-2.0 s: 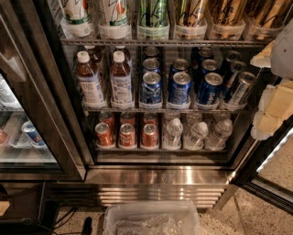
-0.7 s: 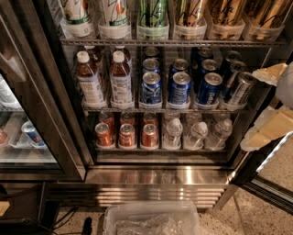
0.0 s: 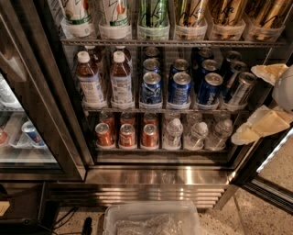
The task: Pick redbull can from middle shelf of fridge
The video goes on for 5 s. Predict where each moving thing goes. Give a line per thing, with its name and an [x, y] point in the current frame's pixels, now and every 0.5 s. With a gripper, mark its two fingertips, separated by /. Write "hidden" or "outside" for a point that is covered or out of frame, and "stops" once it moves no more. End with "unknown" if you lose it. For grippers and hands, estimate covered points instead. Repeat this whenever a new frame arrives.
robot gripper with yellow fingers: [233, 140]/[251, 69] [233, 142]/[255, 74] [232, 149]/[264, 88] [229, 142]/[270, 90] [229, 136]/[274, 89] [229, 132]/[278, 88] [227, 128]/[280, 88] [221, 127]/[273, 92] [217, 124]/[265, 92] [213, 121]/[256, 93] [213, 118]/[254, 93]

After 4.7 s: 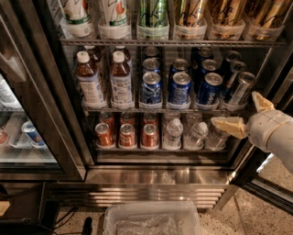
robot gripper with yellow fingers: [212, 120]/[254, 93] [213, 117]/[255, 93] [215, 113]/[255, 93] [217, 110]/[259, 94] [220, 107]/[258, 95] [223, 104]/[257, 96] [225, 103]/[258, 96] [225, 100]/[258, 93] [224, 97]/[257, 89] [225, 93]/[254, 87] [226, 90]/[252, 86]

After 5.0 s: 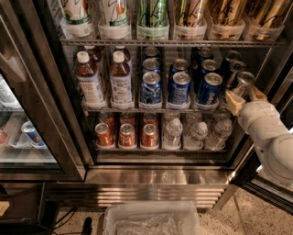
silver Red Bull can: [239, 90] [238, 90] [238, 90] [242, 83] [242, 77] [241, 75] [254, 78] [271, 78] [260, 79] [232, 85] [192, 97]
blue and silver Red Bull can: [232, 79] [232, 79] [232, 79] [232, 81] [233, 82] [234, 85] [236, 88] stops
blue and silver Red Bull can: [228, 68] [228, 68] [228, 68] [228, 69] [228, 70] [229, 73] [231, 77] stops
robot gripper with yellow fingers: [226, 90]/[252, 86] [226, 91]/[251, 86] [226, 91]/[250, 86] [229, 85]/[257, 79] [230, 79]/[258, 73] [228, 76]/[256, 70] [238, 80]/[268, 74] [253, 82]/[284, 76] [241, 85]/[274, 76] [213, 94]/[247, 80] [176, 108]/[206, 89]

